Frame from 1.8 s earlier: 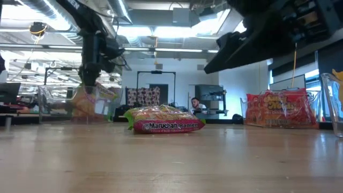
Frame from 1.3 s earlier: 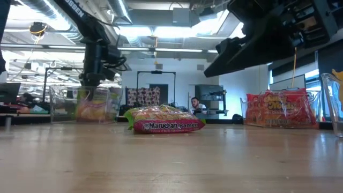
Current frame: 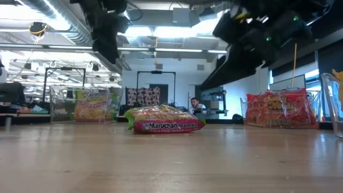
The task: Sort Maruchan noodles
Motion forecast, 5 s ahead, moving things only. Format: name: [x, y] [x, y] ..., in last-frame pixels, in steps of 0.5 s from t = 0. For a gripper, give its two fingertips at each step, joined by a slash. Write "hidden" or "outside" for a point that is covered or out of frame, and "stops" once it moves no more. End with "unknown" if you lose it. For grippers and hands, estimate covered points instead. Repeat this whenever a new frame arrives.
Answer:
green and pink ramen packet: [165, 120] [165, 120] [165, 120] [166, 120] [166, 120] [165, 119] [167, 119] [166, 115] [154, 95] [136, 66] [112, 66]
robot's left gripper: [113, 64]/[116, 59] [142, 75]/[145, 68] [152, 100]/[154, 96] [156, 110]/[159, 107] [159, 110]/[165, 104] [156, 120]/[160, 108] [155, 120]/[159, 110] [159, 114]/[159, 113] [150, 89]/[150, 89] [130, 57]/[130, 57] [112, 46]/[112, 46]
robot's right gripper: [205, 86]/[201, 88] [202, 92]/[200, 95] [189, 102]/[189, 103] [191, 123]/[190, 119] [192, 124]/[190, 120] [193, 124]/[190, 120] [192, 123]/[190, 119] [197, 109]/[194, 107] [215, 88]/[210, 87] [214, 94]/[211, 91] [212, 91]/[208, 89]

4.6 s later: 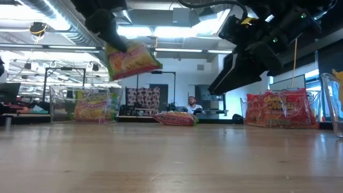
green and pink ramen packet: [132, 60] [107, 68] [92, 86] [89, 103] [86, 106] stops
robot's left gripper: [127, 52]/[127, 52] [107, 48]/[107, 48] [90, 76]/[90, 76] [90, 98]/[90, 98] [88, 99]/[86, 101] [101, 75]/[100, 78] [145, 69]/[147, 68] [171, 99]/[174, 99] [175, 112]/[178, 112] [176, 118]/[178, 118] [177, 88]/[179, 87]

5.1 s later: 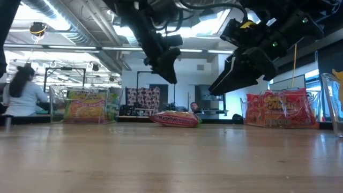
green and pink ramen packet: [176, 119] [173, 120] [170, 121] [168, 122] [168, 122] [169, 122] [172, 122] [170, 122] [171, 121] [170, 118] [170, 113]
robot's left gripper: [174, 83]/[176, 84] [175, 115]/[178, 116] [182, 117]/[184, 117] [164, 85]/[163, 85] [152, 108]/[150, 109] [145, 127]/[144, 129] [146, 135]/[145, 138] [148, 133]/[147, 136] [150, 131]/[150, 134] [141, 110]/[140, 110] [151, 77]/[156, 71]
robot's right gripper: [212, 94]/[210, 91] [212, 94]/[211, 91] [212, 94]/[211, 90] [205, 93]/[207, 95] [188, 99]/[193, 110] [186, 111]/[192, 124] [186, 108]/[191, 123] [182, 112]/[187, 129] [181, 117]/[183, 122] [181, 117]/[181, 119] [180, 100]/[180, 100]

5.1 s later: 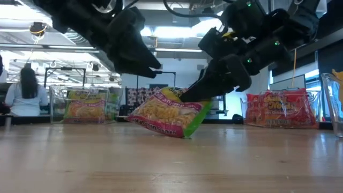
green and pink ramen packet: [170, 112] [170, 113] [167, 114] [165, 115] [159, 118] [151, 109] [135, 85] [108, 70] [86, 63] [83, 87] [80, 106]
robot's left gripper: [155, 77]/[159, 70] [175, 71]/[176, 61] [177, 101]/[174, 92] [171, 107]/[168, 96] [167, 118]/[165, 116] [158, 113]/[157, 113] [146, 75]/[146, 75] [115, 49]/[115, 49] [89, 55]/[89, 55] [92, 88]/[92, 88] [90, 96]/[90, 98]
robot's right gripper: [181, 100]/[180, 100] [179, 97]/[179, 97] [179, 98]/[179, 97] [179, 97]/[179, 96] [178, 94]/[178, 95] [189, 79]/[190, 80] [197, 84]/[199, 85] stops

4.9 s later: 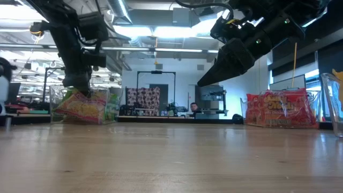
robot's left gripper: [90, 96]/[90, 97] [94, 84]/[94, 87] [131, 56]/[130, 53] [133, 44]/[133, 44] [116, 42]/[116, 42] [101, 43]/[101, 43] [95, 44]/[95, 44] [93, 42]/[93, 42] [92, 52]/[91, 52] stops
robot's right gripper: [198, 85]/[199, 85] [198, 85]/[199, 85] [205, 57]/[205, 62] [222, 51]/[221, 55] [237, 45]/[237, 45] [250, 50]/[249, 50] [260, 53]/[260, 54] [264, 49]/[264, 50] [263, 54]/[263, 54] stops

